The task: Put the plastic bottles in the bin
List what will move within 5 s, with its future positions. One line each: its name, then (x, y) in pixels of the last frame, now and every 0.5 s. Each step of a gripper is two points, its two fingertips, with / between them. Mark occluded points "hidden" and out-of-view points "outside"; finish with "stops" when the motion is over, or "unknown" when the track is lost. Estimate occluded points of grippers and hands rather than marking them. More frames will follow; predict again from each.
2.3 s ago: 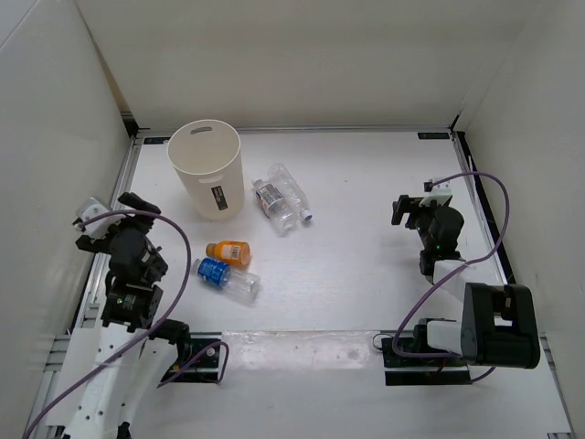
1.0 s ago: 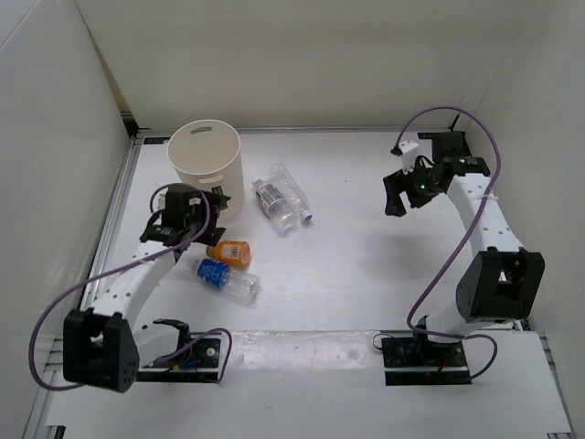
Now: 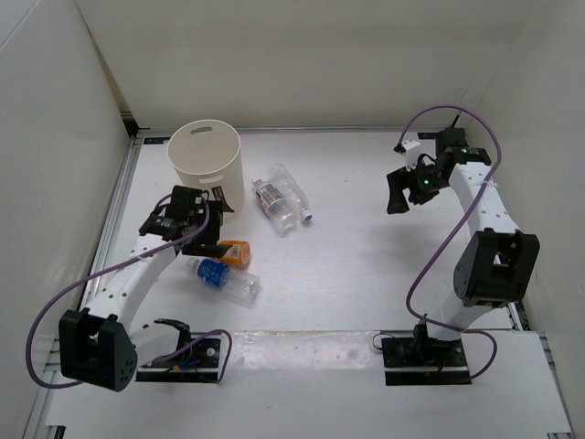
orange bottle: (229, 252) (229, 252) (229, 252) (229, 247) (228, 240) (209, 210) (192, 166) (193, 147) (206, 157) (212, 162) (213, 162)
robot's left gripper: (230, 244)/(232, 213) (236, 258)/(239, 228) (233, 263)/(236, 234) (234, 258)/(237, 235) (236, 252)/(239, 230) (216, 230)/(220, 204) (183, 160)/(193, 134) (195, 165)/(205, 142) (203, 164)/(215, 143) (209, 178)/(222, 159) (215, 178)/(227, 158)
robot's right gripper: (388, 211)/(408, 201) (390, 213)/(409, 203) (393, 213)/(413, 203) (398, 213)/(418, 204) (401, 212)/(422, 203) (398, 211)/(418, 203) (393, 211)/(413, 203) (398, 203)/(418, 197) (402, 199)/(422, 195) (407, 198)/(428, 196) (406, 199)/(427, 197)

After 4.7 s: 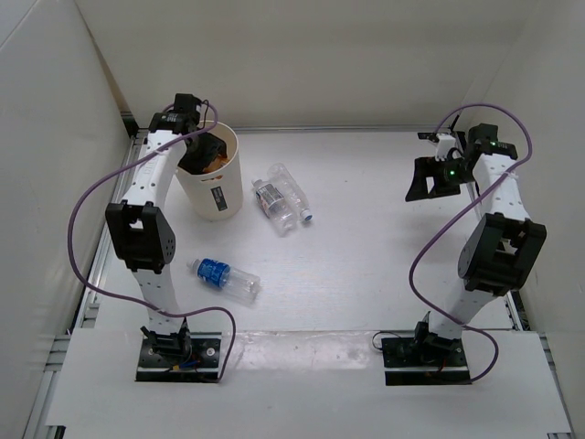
blue-label bottle: (226, 278) (226, 278) (226, 278) (226, 278) (226, 278) (229, 276) (232, 274) (235, 268) (214, 247) (176, 186) (173, 140)
robot's left gripper: (212, 178)/(225, 158) (215, 175)/(228, 154) (205, 150)/(220, 122) (147, 158)/(175, 141) (187, 243)/(201, 218) (203, 278)/(210, 249) (211, 272)/(221, 244) (213, 266)/(221, 248) (185, 240)/(196, 222) (135, 164)/(152, 148) (140, 111)/(159, 96)

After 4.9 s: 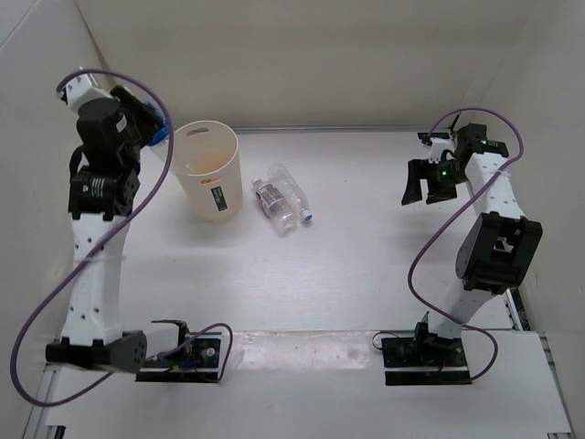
blue-label bottle: (167, 145) (187, 133) (196, 141) (200, 168) (201, 175) stops
clear unlabeled bottle: (290, 192) (290, 192) (290, 192) (290, 192) (290, 192) (290, 192) (290, 192) (290, 192) (293, 191) (297, 188) (299, 183)
robot's left gripper: (131, 123)/(150, 107) (156, 114)/(174, 100) (168, 119)/(185, 105) (170, 131)/(197, 111) (135, 165)/(162, 142) (142, 226)/(167, 204) (154, 237)/(173, 212) (154, 233)/(175, 211) stops
robot's right gripper: (403, 203)/(426, 202) (406, 202)/(428, 202) (401, 194)/(419, 192) (398, 194)/(417, 191) (396, 169)/(414, 172) (322, 194)/(337, 179) (301, 203)/(315, 185) (290, 198)/(304, 180) (297, 201)/(311, 186) (304, 208)/(314, 196) (306, 206)/(318, 195)

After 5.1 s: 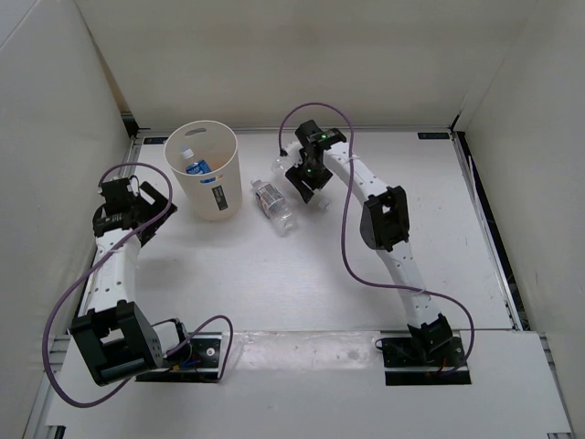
clear unlabeled bottle: (300, 182) (299, 82) (264, 81) (228, 100) (203, 115) (209, 115) (208, 137) (212, 164) stops
robot's left gripper: (153, 231)/(174, 209) (154, 233)/(174, 211) (153, 236)/(174, 214) (150, 239)/(175, 218) (145, 242)/(172, 224) (144, 241)/(171, 223) (144, 241)/(171, 223) (144, 240)/(171, 222) (146, 238)/(172, 219) (151, 243)/(175, 223) (152, 244)/(177, 224)
robot's right gripper: (307, 201)/(319, 190) (292, 106)/(308, 99) (236, 111)/(243, 94) (214, 141)/(217, 123) (205, 146)/(210, 129) (212, 147)/(217, 131) (209, 148)/(215, 127) (208, 147)/(215, 125) (216, 126)/(230, 107) (268, 143)/(285, 134) (266, 191)/(283, 183)

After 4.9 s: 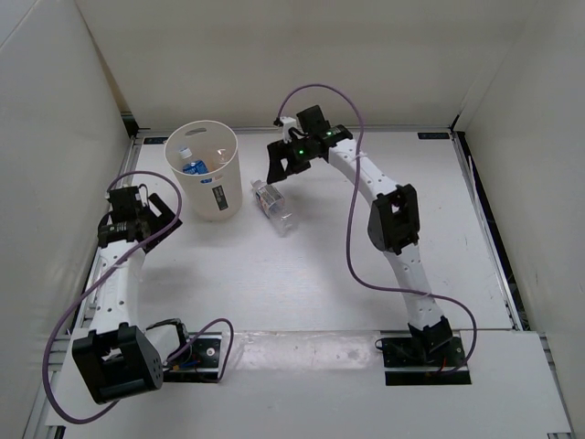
clear bottle with printed label: (274, 206) (275, 206) (278, 202) (283, 196) (276, 119) (229, 97) (196, 99) (190, 122) (187, 139) (182, 151) (196, 154)
robot's left gripper: (153, 244)/(177, 224) (152, 245)/(177, 225) (152, 246)/(177, 226) (152, 246)/(177, 226) (152, 246)/(177, 227) (152, 246)/(177, 226) (150, 251)/(176, 232) (143, 258)/(171, 240) stops
robot's right gripper: (268, 182)/(285, 175) (268, 203)/(285, 194) (272, 205)/(286, 197) (277, 201)/(290, 194) (270, 133)/(285, 127) (223, 86)/(238, 71) (198, 111)/(208, 94) (189, 138)/(198, 122) (189, 148)/(197, 132) (187, 145)/(200, 123) (199, 120)/(221, 103)

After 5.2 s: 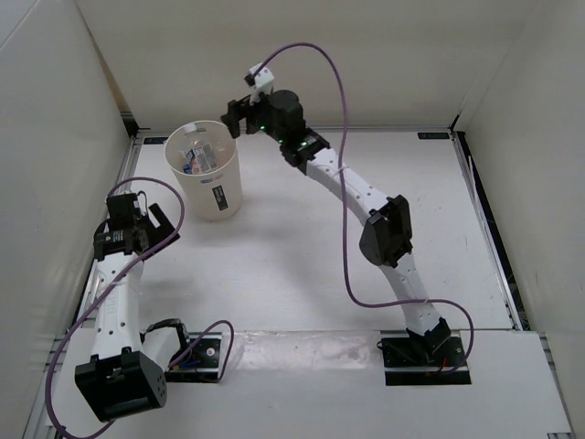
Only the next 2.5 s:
robot's left gripper: (144, 255)/(173, 238) (142, 238)/(169, 221) (147, 233)/(172, 216) (152, 233)/(176, 216) (154, 233)/(179, 217) (152, 224)/(178, 208)
robot's right gripper: (224, 116)/(248, 102) (328, 138)/(355, 133) (383, 175)/(414, 174) (441, 182)/(468, 193) (399, 216)/(427, 212) (378, 216)/(404, 206)

